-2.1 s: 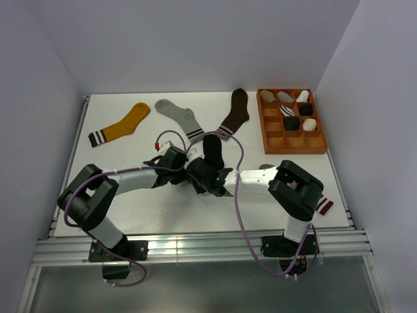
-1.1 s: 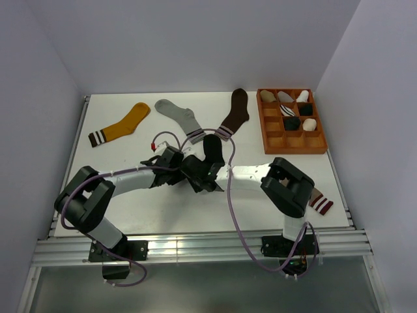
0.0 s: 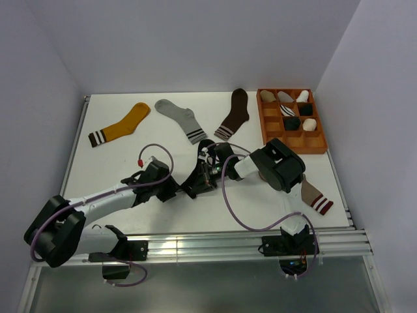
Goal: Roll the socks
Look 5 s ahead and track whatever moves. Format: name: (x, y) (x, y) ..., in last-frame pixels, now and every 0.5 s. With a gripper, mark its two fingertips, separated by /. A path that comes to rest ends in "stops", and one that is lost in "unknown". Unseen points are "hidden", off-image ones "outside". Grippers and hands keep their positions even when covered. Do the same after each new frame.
robot's left gripper: (175, 194)/(182, 188) (179, 192)/(185, 186) (181, 190)/(187, 185) (182, 187)/(183, 187) (180, 187)/(181, 186) (181, 187)/(182, 186) (181, 187)/(183, 186) (182, 187)/(183, 186) (181, 188)/(183, 186) (167, 190)/(179, 181) (171, 191)/(181, 182)
robot's right gripper: (191, 193)/(191, 193) (191, 194)/(191, 194) (191, 194)/(191, 194) (191, 192)/(192, 192) (187, 191)/(193, 187) (188, 202)/(193, 195) (187, 200)/(193, 192) (186, 198)/(191, 192) (188, 196)/(189, 194) (190, 192)/(191, 191) (190, 193)/(191, 193)

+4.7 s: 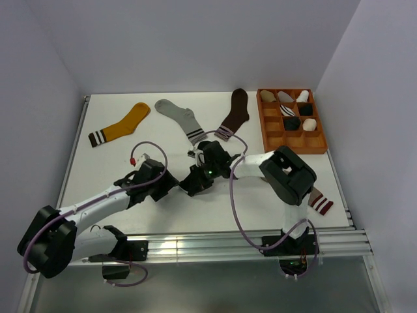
robot's left gripper: (167, 191)/(178, 182) (173, 192)/(182, 183) (178, 188)/(186, 181) (184, 185)/(185, 184) (185, 185)/(186, 184) (185, 185)/(186, 184) (185, 185)/(186, 184) (185, 185)/(186, 184) (185, 185)/(187, 184) (185, 185)/(186, 184) (175, 189)/(184, 182)
robot's right gripper: (189, 194)/(190, 193) (191, 193)/(192, 194) (191, 192)/(192, 192) (192, 192)/(193, 192) (195, 186)/(199, 185) (189, 192)/(194, 187) (191, 193)/(196, 188) (189, 192)/(195, 187) (188, 195)/(193, 190) (192, 191)/(192, 191) (192, 192)/(192, 192)

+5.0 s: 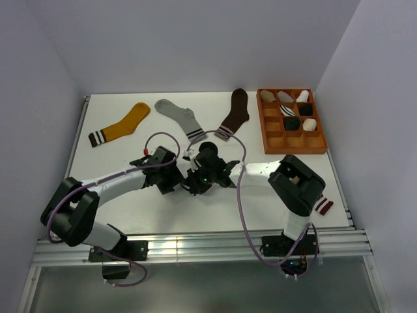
black sock with white stripes: (202, 169) (201, 171) (201, 171) (201, 171) (202, 171) (203, 171) (204, 171) (205, 171) (205, 171) (207, 173) (208, 175)
robot's left gripper: (174, 189)/(184, 182) (170, 188)/(181, 179) (178, 193)/(188, 185) (184, 191)/(190, 186) (188, 188)/(191, 186) (189, 187)/(193, 185) (189, 187)/(193, 185) (189, 186)/(192, 185) (178, 187)/(190, 180) (174, 185)/(184, 175) (187, 182)/(197, 176)
robot's right gripper: (192, 192)/(192, 192) (193, 193)/(193, 193) (195, 193)/(195, 193) (195, 193)/(195, 193) (197, 190)/(202, 189) (195, 194)/(202, 187) (193, 196)/(199, 190) (196, 191)/(197, 190) (198, 190)/(198, 190) (203, 193)/(203, 193) (204, 195)/(204, 195)

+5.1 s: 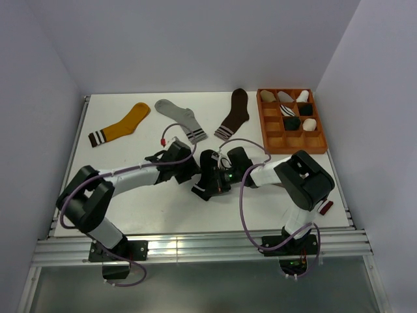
black sock with white stripes: (208, 175) (208, 175) (203, 173) (197, 172) stops
robot's left gripper: (191, 177)/(201, 171) (201, 174)/(205, 172) (197, 170)/(197, 170) (189, 168)/(190, 167) (172, 171)/(184, 164) (175, 196)/(185, 187) (183, 190)/(186, 187) (185, 187)/(187, 185) stops
robot's right gripper: (204, 195)/(205, 195) (205, 195)/(205, 195) (205, 195)/(205, 195) (200, 193)/(200, 193) (197, 194)/(197, 194) (193, 195)/(193, 195) (193, 195)/(193, 195) (193, 186)/(198, 184) (189, 192)/(195, 187) (190, 195)/(195, 189) (190, 192)/(194, 187)

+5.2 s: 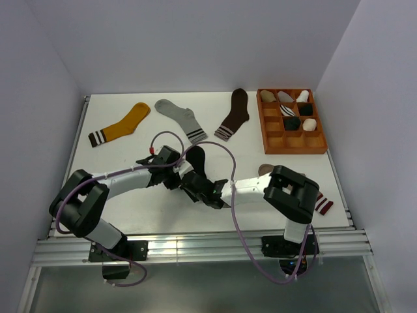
black sock with white stripes: (194, 171) (191, 172) (185, 177) (187, 175) (189, 174) (190, 173) (191, 173) (191, 173) (191, 173) (190, 173) (186, 176)
robot's left gripper: (182, 185)/(186, 182) (160, 182)/(173, 171) (160, 191)/(171, 180) (168, 195)/(178, 186) (177, 190)/(178, 189) (181, 181)/(183, 180) (181, 181)/(183, 180) (181, 181)/(183, 180) (181, 181)/(183, 180) (180, 181)/(182, 180) (161, 181)/(175, 171)
robot's right gripper: (191, 189)/(191, 189) (188, 192)/(189, 192) (185, 196)/(186, 196) (183, 196)/(184, 196) (184, 195)/(185, 196) (187, 187)/(194, 183) (187, 195)/(192, 188) (186, 194)/(191, 187) (183, 193)/(189, 186) (185, 190)/(188, 186) (186, 189)/(186, 189)

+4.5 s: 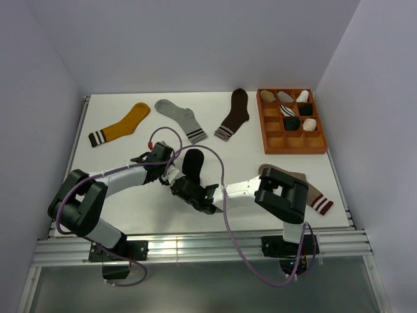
black sock with white stripes: (190, 173) (186, 177) (182, 180) (180, 182) (182, 181) (185, 179) (186, 178) (185, 178) (183, 179) (176, 180) (173, 182)
robot's left gripper: (179, 181)/(182, 180) (159, 180)/(173, 171) (158, 192)/(169, 181) (166, 196)/(175, 186) (172, 190)/(174, 188) (175, 187)/(177, 185) (175, 187)/(178, 185) (175, 186)/(177, 184) (159, 185)/(170, 176) (157, 194)/(166, 184) (156, 179)/(162, 174)
robot's right gripper: (185, 189)/(188, 186) (186, 189)/(186, 189) (182, 195)/(182, 195) (179, 195)/(179, 195) (181, 192)/(183, 192) (180, 194)/(186, 187) (180, 199)/(186, 190) (183, 193)/(184, 192) (181, 192)/(181, 192) (179, 195)/(179, 195) (180, 196)/(180, 196)

